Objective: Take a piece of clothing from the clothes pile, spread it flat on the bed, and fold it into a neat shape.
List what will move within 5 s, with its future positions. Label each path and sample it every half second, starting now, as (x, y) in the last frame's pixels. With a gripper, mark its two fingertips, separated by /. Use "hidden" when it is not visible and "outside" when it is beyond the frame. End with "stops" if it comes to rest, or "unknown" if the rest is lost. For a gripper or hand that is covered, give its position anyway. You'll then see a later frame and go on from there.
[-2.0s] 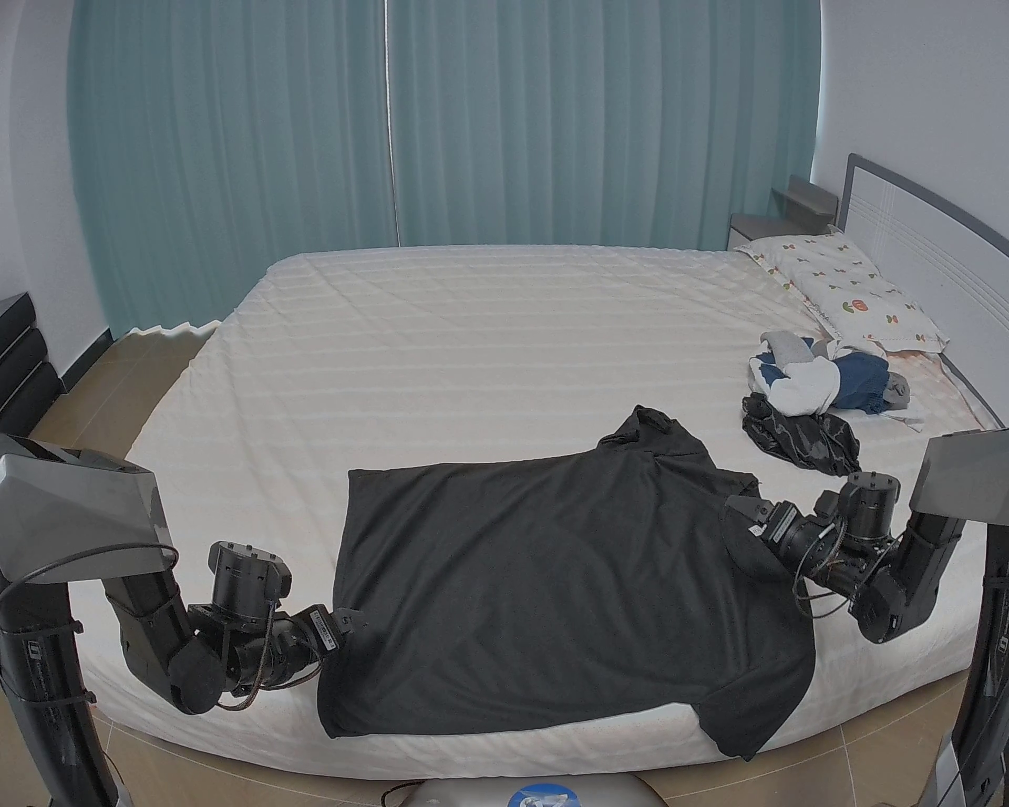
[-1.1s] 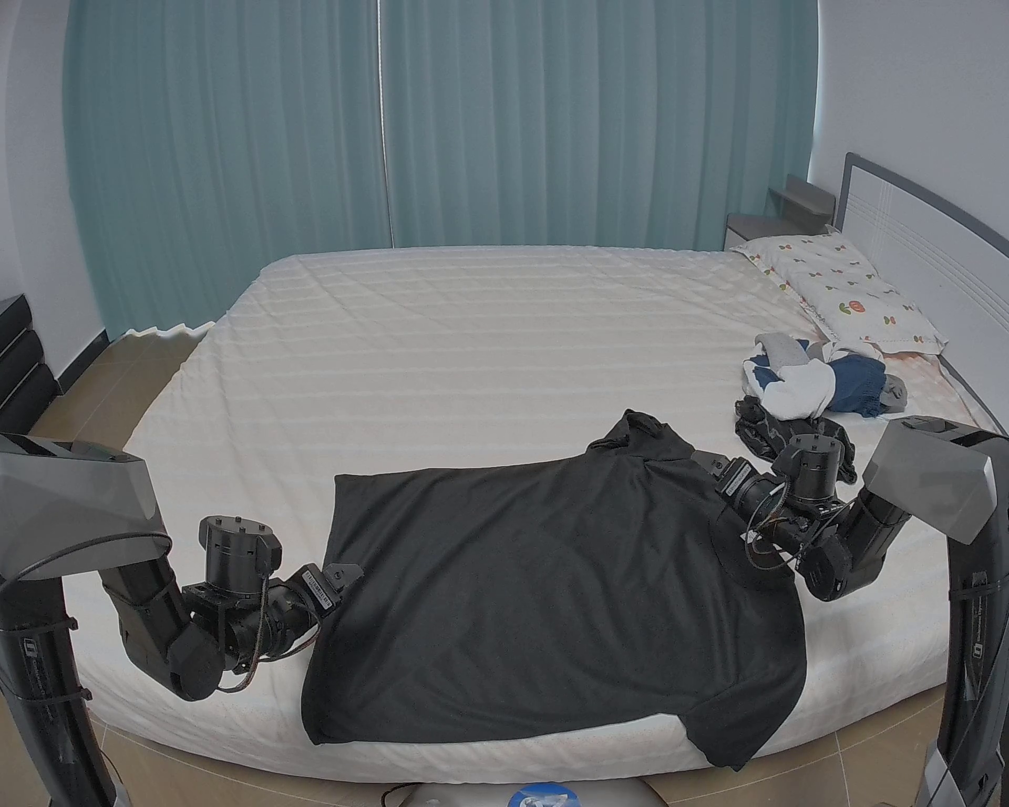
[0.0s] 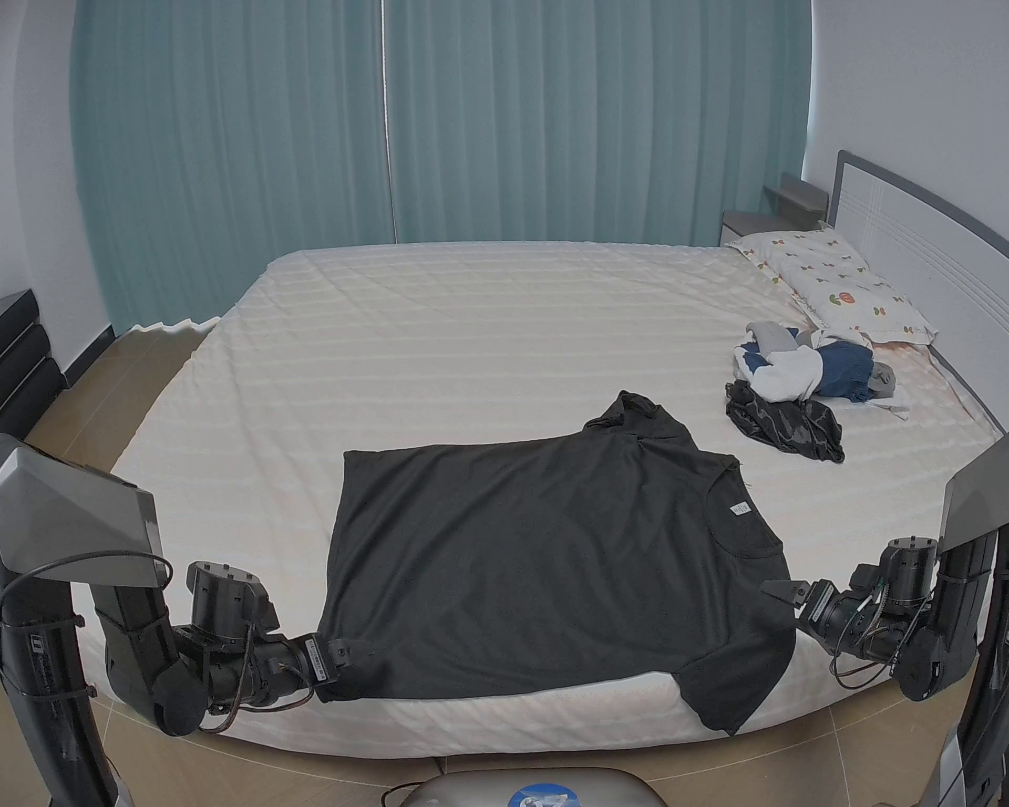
black T-shirt: (564, 563) (563, 553) (563, 553) (563, 553) (563, 553) (563, 552) (561, 549) stops
robot's left gripper: (310, 663)/(369, 645) (311, 666)/(374, 664) (330, 664)/(388, 665) (343, 675)/(347, 675) (344, 660)/(347, 659) (342, 657)/(345, 656) stops
robot's right gripper: (766, 581)/(797, 615) (766, 588)/(796, 623) (766, 583)/(796, 618) (768, 587)/(799, 621) (775, 577)/(808, 604) (764, 580)/(796, 602) (780, 564)/(782, 565) (771, 525)/(773, 526) (764, 523)/(797, 548) (766, 586)/(798, 598) (752, 590)/(784, 599)

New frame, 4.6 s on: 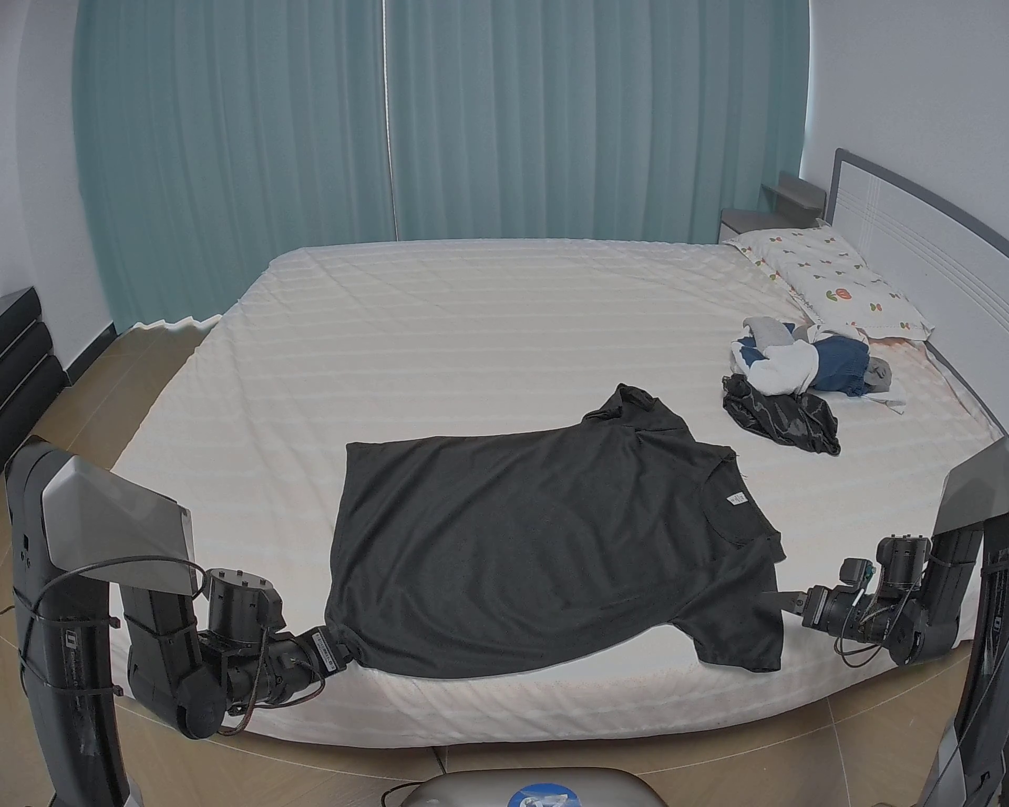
black T-shirt: (558, 542) (558, 542) (558, 542) (561, 543) (565, 548) (562, 562) (558, 576) (560, 571) (564, 552) (561, 548) (559, 545)
robot's left gripper: (344, 650)/(347, 649) (344, 650)/(347, 649) (343, 650)/(346, 648) (332, 634)/(335, 632) (310, 642)/(313, 641) (298, 656)/(302, 656) (287, 705)/(291, 706) (289, 680)/(293, 680) (278, 593)/(282, 592) (273, 616)/(276, 615) (282, 585)/(286, 584)
robot's right gripper: (764, 591)/(796, 603) (746, 592)/(778, 599) (763, 597)/(765, 597) (782, 623)/(784, 623) (796, 643)/(798, 643) (800, 661)/(802, 661) (802, 681)/(804, 681) (809, 658)/(810, 658) (811, 619)/(812, 619) (814, 613)/(815, 613) (806, 591)/(807, 591)

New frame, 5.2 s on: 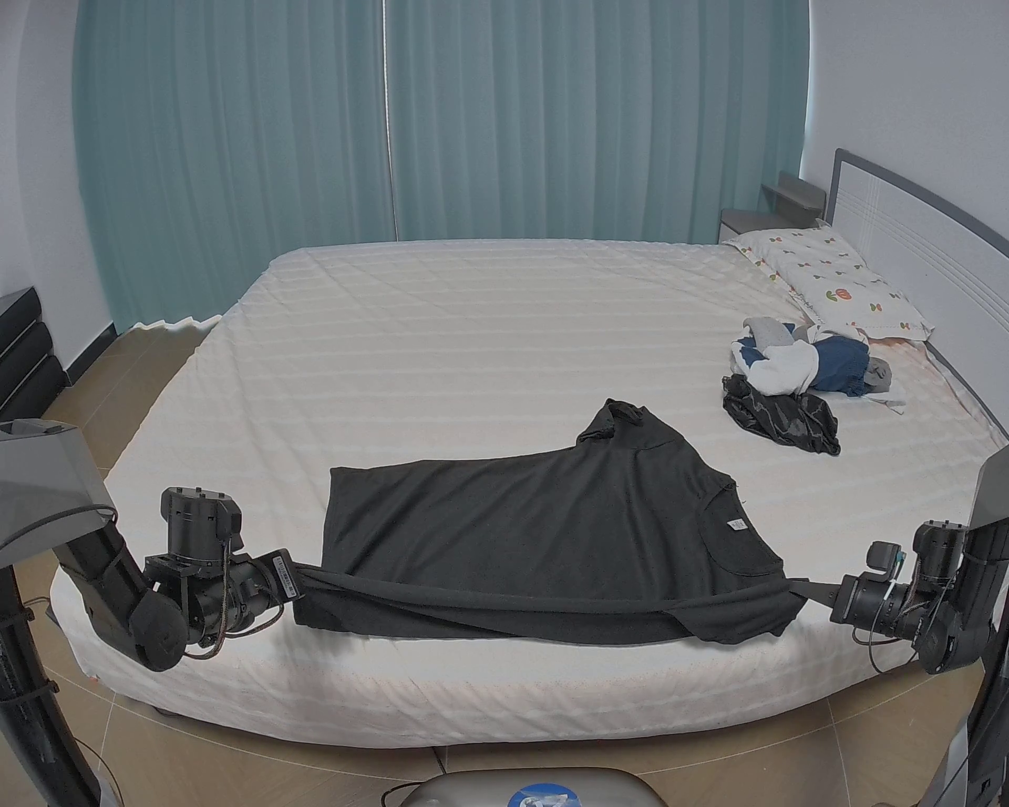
black T-shirt: (558, 544) (555, 540) (553, 537) (553, 537) (553, 542) (554, 550) (555, 562) (556, 573) stops
robot's left gripper: (288, 572)/(291, 571) (297, 558)/(301, 556) (310, 557)/(313, 555) (310, 560)/(329, 550) (285, 567)/(333, 530) (283, 568)/(329, 528) (291, 608)/(348, 573) (332, 630)/(397, 603) (347, 613)/(412, 587) (327, 564)/(377, 522) (308, 569)/(356, 532)
robot's right gripper: (796, 580)/(797, 580) (782, 556)/(783, 557) (766, 535)/(768, 536) (749, 533)/(764, 544) (759, 511)/(776, 541) (781, 510)/(793, 547) (782, 515)/(794, 552) (778, 521)/(792, 556) (776, 524)/(790, 559) stops

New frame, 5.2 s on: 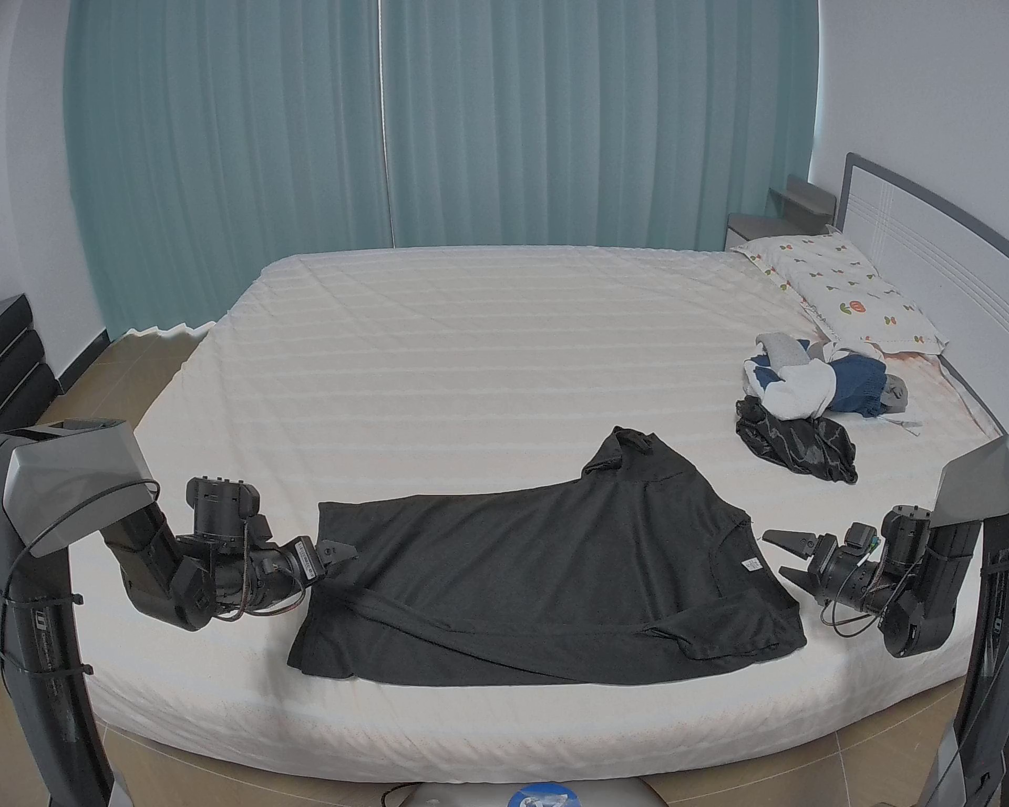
robot's left gripper: (303, 579)/(353, 552) (310, 587)/(361, 562) (332, 586)/(347, 579) (330, 588)/(333, 587) (329, 590)/(333, 588) (329, 591)/(332, 589) (326, 590)/(329, 588) (325, 590)/(328, 588) (325, 595)/(328, 593) (301, 606)/(350, 580) (288, 601)/(336, 568)
robot's right gripper: (769, 530)/(784, 564) (767, 524)/(785, 559) (760, 526)/(781, 559) (733, 550)/(768, 565) (723, 574)/(760, 584) (745, 579)/(748, 580) (763, 556)/(765, 557) (764, 545)/(766, 546) (754, 552)/(756, 553) (734, 548)/(766, 567) (760, 523)/(782, 556)

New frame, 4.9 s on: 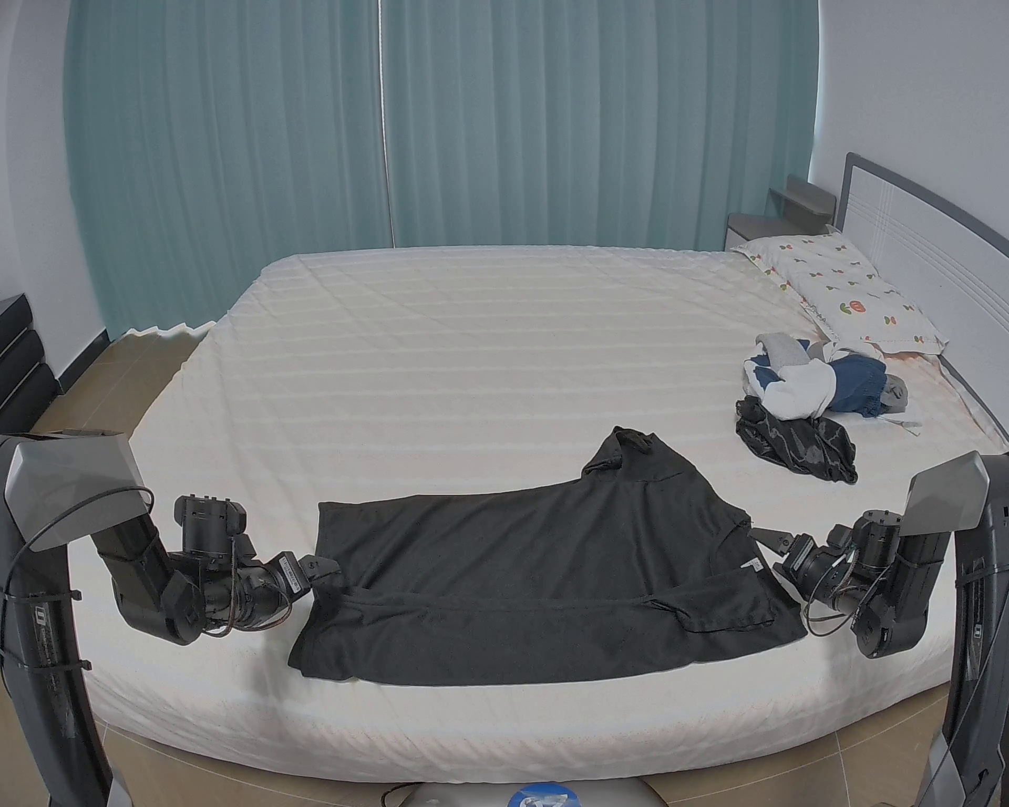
black T-shirt: (557, 578) (550, 578) (523, 585) (522, 593) (521, 602) stops
robot's left gripper: (288, 599)/(336, 567) (294, 601)/(343, 569) (281, 583)/(324, 543) (264, 547)/(305, 504) (263, 513)/(306, 480) (278, 523)/(319, 495) (297, 513)/(299, 511) (292, 518)/(295, 516) stops
robot's right gripper: (756, 527)/(779, 560) (761, 519)/(782, 552) (759, 522)/(781, 555) (755, 524)/(778, 557) (752, 527)/(774, 560) (748, 530)/(771, 563) (747, 524)/(770, 556) (704, 481)/(738, 510) (650, 447)/(695, 468) (634, 462)/(679, 481) (659, 476)/(662, 477)

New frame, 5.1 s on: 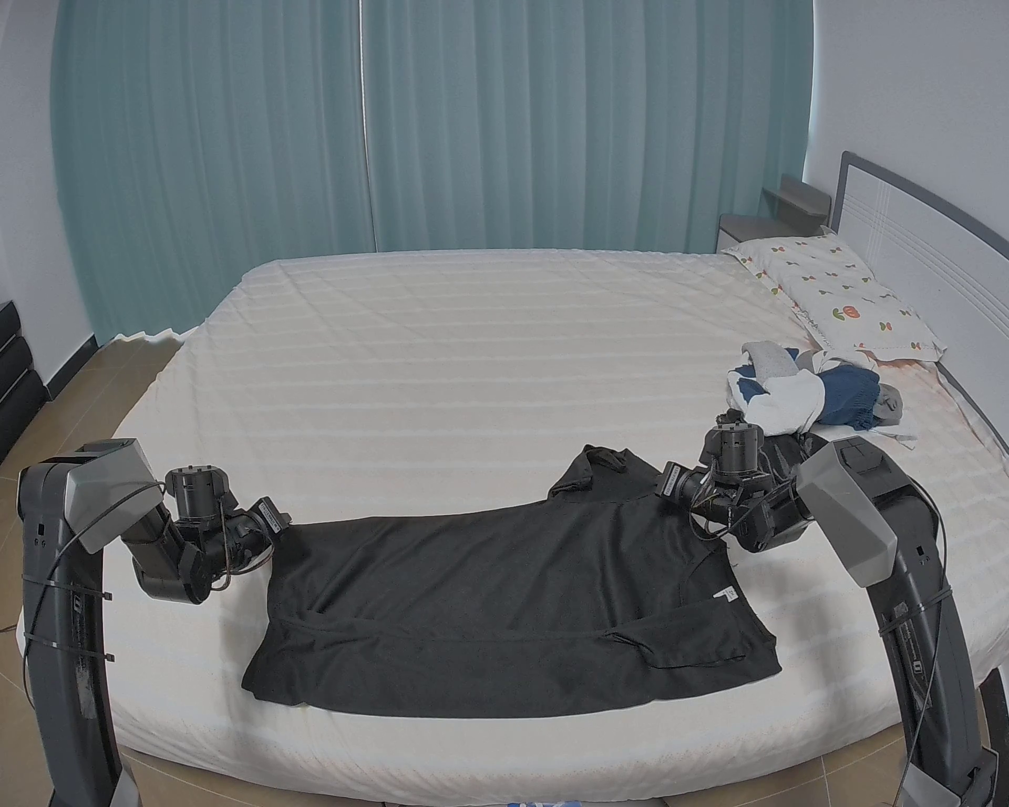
robot's left gripper: (287, 519)/(290, 517) (279, 499)/(282, 496) (265, 478)/(267, 476) (261, 483)/(263, 480) (257, 475)/(260, 472) (252, 479)/(254, 476) (256, 497)/(258, 495) (252, 489)/(255, 487) (260, 494)/(262, 492) (253, 506)/(256, 505) (255, 542)/(258, 542)
robot's right gripper: (663, 473)/(666, 474) (673, 463)/(676, 465) (673, 455)/(676, 457) (676, 466)/(679, 467) (686, 440)/(689, 441) (690, 463)/(693, 464) (697, 480)/(700, 481) (695, 459)/(697, 460) (692, 484)/(695, 485) (697, 501)/(700, 503) (703, 525)/(706, 526)

